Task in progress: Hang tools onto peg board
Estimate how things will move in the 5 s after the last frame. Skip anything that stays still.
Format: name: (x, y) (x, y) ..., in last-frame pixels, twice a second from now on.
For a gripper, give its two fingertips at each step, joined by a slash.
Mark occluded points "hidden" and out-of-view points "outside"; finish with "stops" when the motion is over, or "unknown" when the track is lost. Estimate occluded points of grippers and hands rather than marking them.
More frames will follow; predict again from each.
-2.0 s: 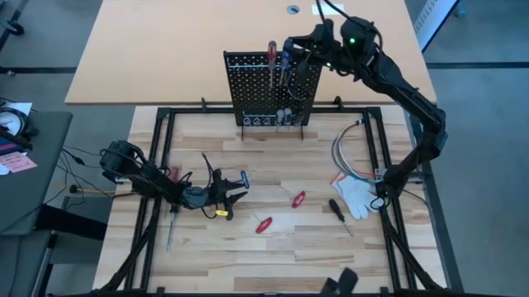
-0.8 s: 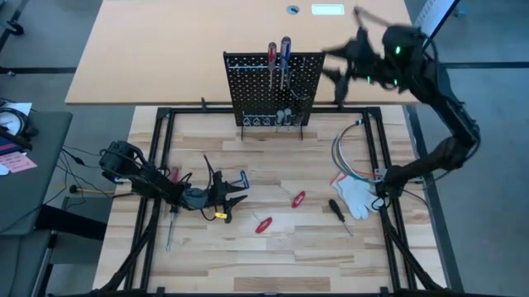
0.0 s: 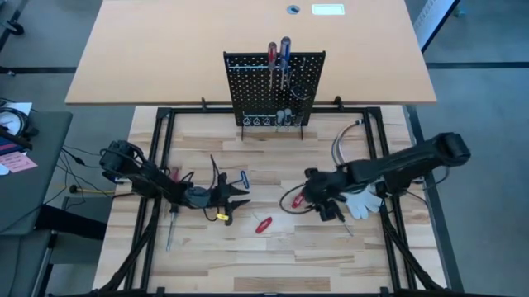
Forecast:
red T-handle hex key: (295, 197) (293, 197) (291, 196) (283, 193) hidden hidden hidden hidden hidden hidden hidden
red T-handle hex key: (262, 223) (262, 223) (262, 223) (262, 223) (262, 223) (262, 223) (262, 223) (262, 221) (262, 206) (261, 192) (261, 179)
red T-handle hex key: hidden hidden hidden hidden (203, 189) (198, 182) stops
robot's left gripper: (250, 194)/(251, 200) (254, 193)/(255, 198) (254, 193)/(255, 198) (253, 193)/(255, 199) (265, 207)/(264, 213) (254, 190)/(254, 199) (255, 208)/(251, 217) (256, 216)/(255, 217) (256, 204)/(256, 205) (253, 182)/(253, 182) (253, 183)/(253, 183)
robot's right gripper: (306, 208)/(302, 198) (300, 200)/(297, 190) (292, 200)/(288, 190) (292, 198)/(289, 192) (273, 195)/(273, 192) (275, 195)/(275, 194) (284, 226)/(283, 225) (286, 232)/(285, 230) (285, 220)/(284, 219) (273, 194)/(273, 192) (267, 191)/(268, 185)

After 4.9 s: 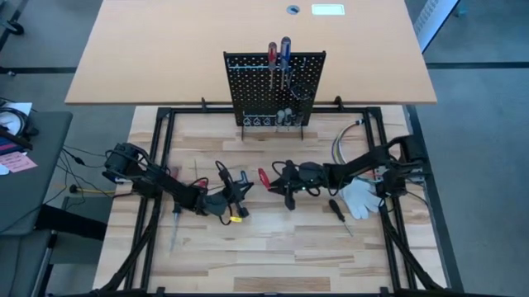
red T-handle hex key: (261, 179) (261, 179) (262, 181) (267, 187) (268, 189) (268, 190) (258, 173) (244, 141) (245, 130) (247, 119) (248, 114)
robot's left gripper: (254, 183)/(254, 183) (253, 183)/(253, 183) (254, 184)/(254, 184) (256, 179)/(260, 191) (270, 184)/(271, 195) (269, 189)/(270, 192) (260, 173)/(261, 175) (241, 126)/(243, 128) (241, 107)/(243, 109) (247, 109)/(248, 111) (245, 112)/(248, 114)
robot's right gripper: (268, 190)/(268, 186) (263, 189)/(264, 178) (262, 181)/(262, 179) (271, 188)/(271, 185) (269, 191)/(269, 189) (270, 192)/(270, 189) (288, 188)/(289, 180) stops

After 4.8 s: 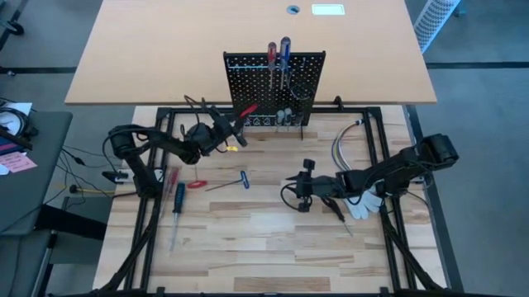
red T-handle hex key: (197, 180) (197, 180) (197, 180) hidden hidden (236, 172) (236, 173) (237, 171) (241, 164) (249, 160) (264, 174)
robot's left gripper: (246, 111)/(248, 112) (246, 117)/(250, 121) (236, 119)/(241, 126) (208, 171)/(209, 180) (195, 183)/(198, 190) (236, 175)/(239, 182) (229, 162)/(228, 169) (226, 171)/(226, 172) (238, 171)/(238, 171) (245, 163)/(245, 163) (260, 175)/(260, 175)
robot's right gripper: (285, 186)/(286, 180) (285, 188)/(286, 181) (285, 188)/(286, 181) (285, 188)/(286, 181) (283, 187)/(284, 180) (283, 187)/(284, 180) (283, 187)/(284, 180) (284, 188)/(285, 181) (285, 189)/(286, 182) (275, 183)/(278, 173) (265, 182)/(268, 171)

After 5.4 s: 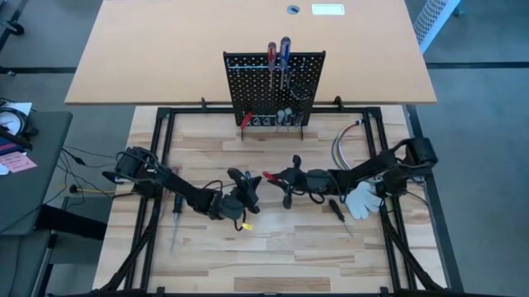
red T-handle hex key: (269, 178) (272, 182) (274, 186) (268, 173) (257, 140) (257, 120) (258, 118) (259, 115) (257, 118) stops
robot's left gripper: (261, 177)/(261, 177) (270, 178)/(273, 187) (275, 177)/(276, 186) (272, 175)/(272, 177) (250, 133)/(252, 135) (254, 114)/(255, 115) (257, 112)/(258, 113) (256, 114)/(258, 115) (254, 113)/(257, 116) (252, 115)/(256, 120) (218, 165)/(221, 171)
robot's right gripper: (268, 180)/(268, 177) (276, 182)/(277, 179) (274, 185)/(275, 182) (279, 185)/(280, 178) (284, 180)/(286, 172) stops

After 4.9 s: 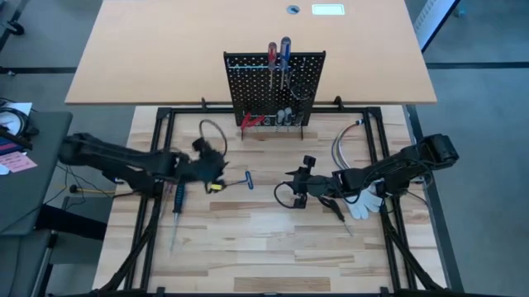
blue and black screwdriver: (177, 211) (177, 211) (177, 211) (177, 211) (207, 212) (248, 204) (253, 196) (258, 189) (251, 137) (241, 75) (236, 50)
robot's left gripper: (227, 153)/(230, 160) (185, 214)/(189, 219) (170, 227)/(178, 232) (174, 237)/(177, 239) (196, 233)/(196, 233) (235, 222)/(235, 222) (244, 205)/(244, 205) (251, 195)/(251, 195) (255, 177)/(255, 177) (242, 101)/(242, 101) (236, 77)/(236, 77)
robot's right gripper: (284, 181)/(286, 174) (282, 181)/(284, 173) (277, 185)/(278, 177) (282, 205)/(282, 197) (288, 220)/(287, 211) (293, 218)/(294, 210) (300, 223)/(301, 214) stops

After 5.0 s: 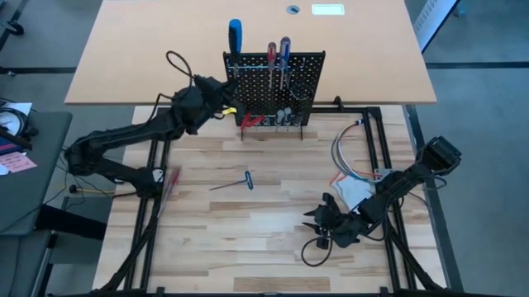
blue and black screwdriver: (236, 50) (236, 60) stops
clear red-handled screwdriver: (169, 187) (169, 187) (169, 187) (169, 187) (169, 187) (169, 187) (169, 187) (174, 191) (189, 191) (229, 175) (253, 175)
robot's left gripper: (236, 77)/(236, 77) (242, 81)/(242, 81) (239, 86)/(242, 88) (222, 102)/(229, 108) (212, 165)/(216, 171) (182, 181)/(187, 187) (173, 171)/(179, 177) (174, 178)/(180, 184) (201, 178)/(204, 181) (242, 167)/(245, 172) (258, 168)/(259, 175)
robot's right gripper: (303, 223)/(304, 215) (303, 224)/(304, 216) (304, 224)/(305, 216) (304, 225)/(305, 217) (303, 223)/(304, 215) (303, 223)/(304, 215) (303, 223)/(304, 215) (303, 223)/(304, 215) (303, 223)/(304, 215) (302, 223)/(303, 215) (289, 215)/(290, 206)

